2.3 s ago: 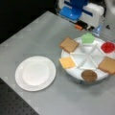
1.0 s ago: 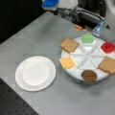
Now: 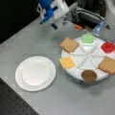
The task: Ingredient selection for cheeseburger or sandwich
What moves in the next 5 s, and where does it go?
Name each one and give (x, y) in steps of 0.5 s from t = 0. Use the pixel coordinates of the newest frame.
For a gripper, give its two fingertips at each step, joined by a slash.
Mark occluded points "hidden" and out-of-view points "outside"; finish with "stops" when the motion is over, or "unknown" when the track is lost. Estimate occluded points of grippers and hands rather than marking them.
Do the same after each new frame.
gripper: (57, 29)/(65, 26) (60, 35)/(67, 29) (58, 39)/(65, 33) (60, 41)/(66, 35) (62, 43)/(68, 36) (62, 44)/(67, 36) (62, 46)/(66, 37) (63, 47)/(67, 38) (63, 47)/(67, 38) (63, 47)/(67, 38) (64, 44)/(65, 41)

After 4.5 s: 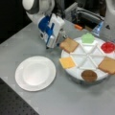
toy bread slice: (69, 45) (69, 45) (69, 44) (67, 42) (60, 38) (52, 36) (45, 41) (38, 52) (35, 58) (33, 64) (34, 67)
gripper: (63, 47)/(67, 38) (64, 44)/(65, 41) (64, 43)/(64, 42) (61, 41)/(62, 40) (55, 37)/(55, 36) (46, 34)/(47, 33) (40, 39)/(40, 38) (32, 49)/(33, 49) (28, 58)/(28, 57) (28, 61)/(29, 61) (29, 64)/(29, 64)

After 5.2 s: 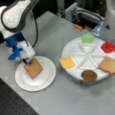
toy bread slice: (34, 68) (34, 71) (34, 71) (34, 72) (35, 74) stops
gripper: (29, 65)/(30, 65) (29, 68)/(30, 68) (29, 68)/(30, 68) (29, 67)/(30, 67) (27, 66)/(32, 66) (25, 62)/(32, 63) (29, 55)/(37, 58) (36, 48)/(45, 52) (57, 37)/(69, 41) (72, 38)/(85, 43) (74, 40)/(88, 46)

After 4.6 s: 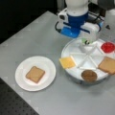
gripper: (73, 38)/(86, 44) (76, 41)/(89, 47) (82, 46)/(97, 53) (81, 48)/(95, 55) (81, 49)/(94, 56) (81, 49)/(94, 56) (81, 50)/(94, 57) (81, 50)/(94, 57) (81, 51)/(94, 58) (81, 51)/(95, 58) (82, 51)/(96, 57)

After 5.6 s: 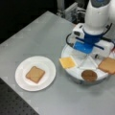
toy bread slice: (108, 65) (109, 64) (110, 61) (111, 58) (111, 56) (111, 56) (111, 55) (111, 54) (109, 50) (108, 48) (108, 48)
green lettuce piece: hidden hidden hidden hidden hidden hidden (75, 40) (74, 41) (71, 43) (69, 45) (69, 45)
yellow cheese slice: (67, 63) (68, 64) (70, 66) (72, 68) (75, 70) (75, 70) (76, 71) (77, 72) (82, 74) (85, 74) (85, 74)
brown burger patty: (89, 76) (92, 75) (96, 75) (99, 74) (102, 73) (102, 73) (103, 72) (105, 72) (108, 69) (110, 67) (110, 67)
gripper: (81, 51)/(95, 57) (80, 52)/(95, 57) (80, 52)/(95, 56) (79, 53)/(95, 56) (79, 53)/(94, 55) (78, 53)/(94, 55) (80, 56)/(96, 55) (80, 57)/(95, 55) (82, 58)/(96, 55) stops

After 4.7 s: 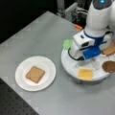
gripper: (82, 59)/(95, 55) (81, 59)/(95, 55) (82, 58)/(96, 55) (84, 57)/(99, 53) (86, 45)/(103, 44) (79, 33)/(95, 38) (71, 31)/(85, 36) (67, 30)/(79, 33) (62, 33)/(72, 34) (59, 33)/(67, 32) (60, 36)/(67, 33)

